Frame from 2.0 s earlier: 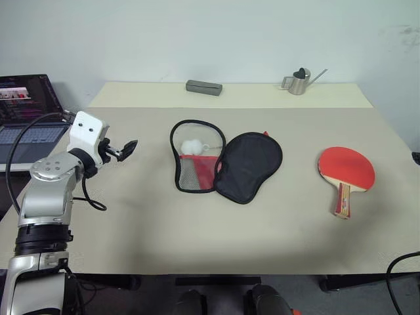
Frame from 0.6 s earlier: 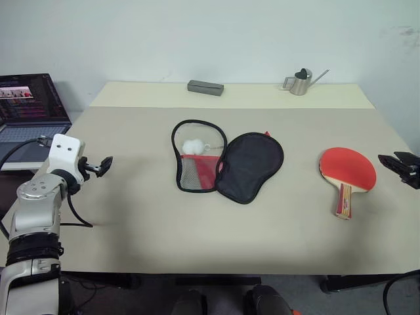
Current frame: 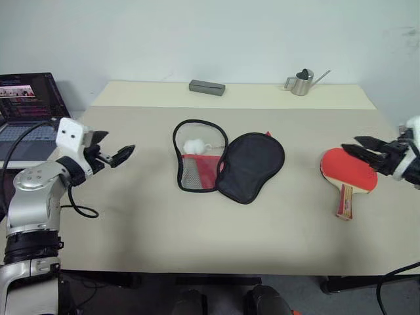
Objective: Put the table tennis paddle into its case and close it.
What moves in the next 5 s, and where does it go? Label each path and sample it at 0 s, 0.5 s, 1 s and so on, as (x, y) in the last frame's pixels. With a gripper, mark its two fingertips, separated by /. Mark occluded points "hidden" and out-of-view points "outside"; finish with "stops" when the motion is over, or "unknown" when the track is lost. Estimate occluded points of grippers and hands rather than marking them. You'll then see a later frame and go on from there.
left gripper: (135, 145)/(109, 133) (171, 142)/(154, 121) (186, 156)/(173, 133) (196, 162)/(187, 137) (201, 160)/(196, 133) (198, 159)/(193, 132) (198, 162)/(192, 136) (198, 168)/(193, 142) (199, 173)/(193, 147) (201, 172)/(195, 146) (203, 171)/(197, 145)
right gripper: (341, 145)/(354, 137) (310, 146)/(319, 137) (282, 156)/(290, 150) (275, 154)/(285, 150) (271, 159)/(280, 157) (275, 160)/(280, 159) (275, 159)/(277, 157) (277, 156)/(278, 153) (280, 153)/(280, 150) (278, 146)/(280, 143) (276, 140)/(280, 135)

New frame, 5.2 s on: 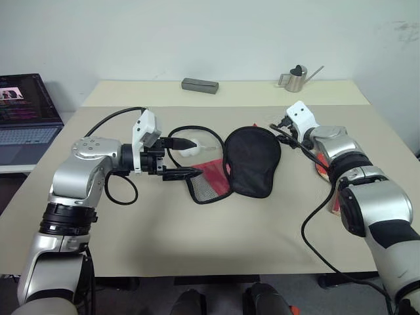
red table tennis paddle: (346, 177) (346, 177) (346, 177) (346, 177) (345, 176) (340, 175) (335, 174) (325, 168) (291, 147) (262, 141) (250, 153)
left gripper: (203, 171)/(198, 145) (210, 170)/(205, 144) (221, 170)/(219, 144) (233, 171)/(236, 144) (241, 172)/(248, 144) (238, 172)/(245, 144) (234, 173)/(238, 146) (220, 173)/(220, 146) (199, 170)/(196, 144) (186, 169)/(182, 143) (186, 170)/(181, 144)
right gripper: (276, 137)/(280, 133) (289, 139)/(306, 127) (305, 157)/(326, 144) (320, 179)/(341, 167) (330, 196)/(351, 186) (325, 192)/(345, 185) (326, 191)/(341, 187) (321, 187)/(333, 184) (291, 169)/(302, 166) (265, 163)/(276, 160) (253, 174)/(264, 172)

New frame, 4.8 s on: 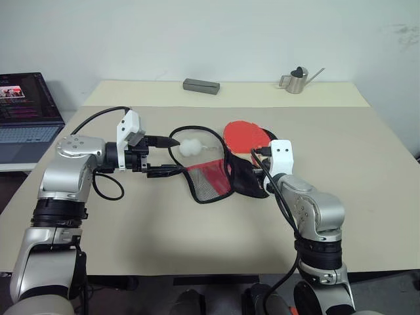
left gripper: (185, 169)/(180, 144) (186, 170)/(181, 144) (187, 169)/(182, 144) (190, 168)/(184, 142) (190, 168)/(184, 142) (190, 168)/(184, 142) (190, 167)/(183, 142) (190, 167)/(183, 142) (178, 167)/(169, 144) (166, 171)/(154, 151) (173, 175)/(161, 156)
right gripper: (253, 171)/(264, 169) (252, 177)/(264, 174) (251, 178)/(263, 175) (251, 177)/(264, 175) (252, 178)/(266, 175) (255, 172)/(272, 168) (261, 162)/(279, 156) (266, 153)/(287, 145) (281, 150)/(289, 148) (270, 166)/(273, 163) (284, 150)/(285, 148)

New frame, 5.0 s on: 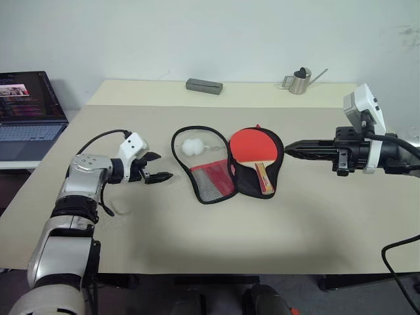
red table tennis paddle: (254, 155) (254, 155) (254, 155) (263, 157) (263, 157) (263, 157) (263, 157) (263, 157) (261, 156) (260, 156) (257, 155)
red and black paddle case: (228, 162) (228, 162) (228, 162) (239, 163) (239, 163) (244, 159) (258, 155) (262, 162) (261, 161) (260, 161) (257, 161)
white plush keychain: (192, 148) (192, 148) (196, 147) (203, 146) (201, 146) (201, 146) hidden (199, 146) hidden (198, 146) (197, 146)
left gripper: (173, 175)/(161, 156) (184, 171)/(175, 156) (182, 167)/(180, 165) (192, 163)/(191, 161) (208, 163)/(207, 161) (213, 156)/(212, 154) (244, 148)/(243, 146) (264, 150)/(264, 148) (241, 144)/(241, 142) (220, 144)/(219, 142) (206, 140)/(205, 138)
right gripper: (284, 150)/(285, 148) (284, 149)/(285, 146) (285, 150)/(286, 147) (285, 152)/(285, 150) (285, 154)/(285, 151) (288, 156)/(288, 153) (289, 157)/(290, 154) (295, 158)/(296, 156) (289, 159)/(295, 152) (273, 161)/(290, 149) (268, 156)/(285, 152)

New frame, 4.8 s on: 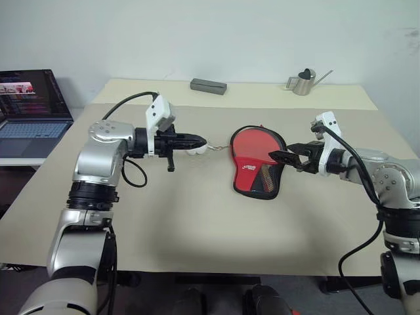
red table tennis paddle: (258, 156) (255, 155) (254, 155) (254, 155) (253, 155) (254, 156) (255, 157) (257, 166) (261, 181) (264, 196) (268, 203)
red and black paddle case: (258, 161) (256, 161) (255, 160) (254, 160) (254, 160) (255, 161) (255, 161) (258, 171) (261, 187) (265, 202) (268, 210)
white plush keychain: (198, 146) (194, 146) (194, 146) (194, 146) (194, 146) (194, 146) (194, 146) (199, 148) (206, 151) (214, 155) (217, 159)
left gripper: (207, 142)/(206, 140) (204, 137)/(203, 135) (204, 138)/(204, 136) (205, 139)/(204, 137) (205, 142)/(204, 140) (201, 153)/(201, 151) (199, 159)/(199, 157) (201, 165)/(201, 163) (204, 172)/(204, 170) (207, 178)/(206, 176) (207, 178)/(206, 176)
right gripper: (268, 154)/(287, 146) (268, 159)/(282, 159) (268, 161)/(278, 162) (267, 163)/(273, 164) (267, 165)/(272, 166) (268, 166)/(272, 167) (269, 167)/(272, 168) (272, 177)/(275, 178) (276, 194)/(280, 194) (281, 209)/(285, 209) (285, 217)/(288, 217)

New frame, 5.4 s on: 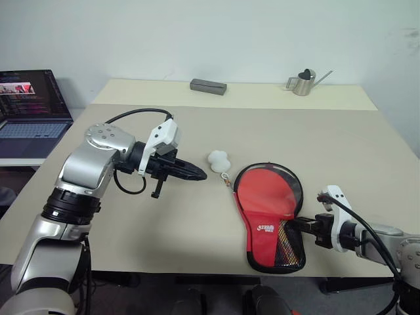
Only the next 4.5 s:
left gripper: (207, 178)/(207, 176) (207, 177)/(207, 175) (207, 177)/(207, 175) (207, 177)/(207, 175) (199, 172)/(199, 170) (185, 166)/(185, 164) (174, 165)/(173, 163) (172, 163)/(171, 161) (183, 160)/(182, 158) (199, 162)/(194, 155)
right gripper: (287, 223)/(291, 223) (285, 224)/(290, 224) (285, 217)/(291, 218) (286, 209)/(295, 204) (279, 193)/(286, 187) (267, 177)/(270, 172) (253, 189)/(258, 170) (242, 197)/(249, 173) (241, 202)/(249, 180) (242, 205)/(250, 182)

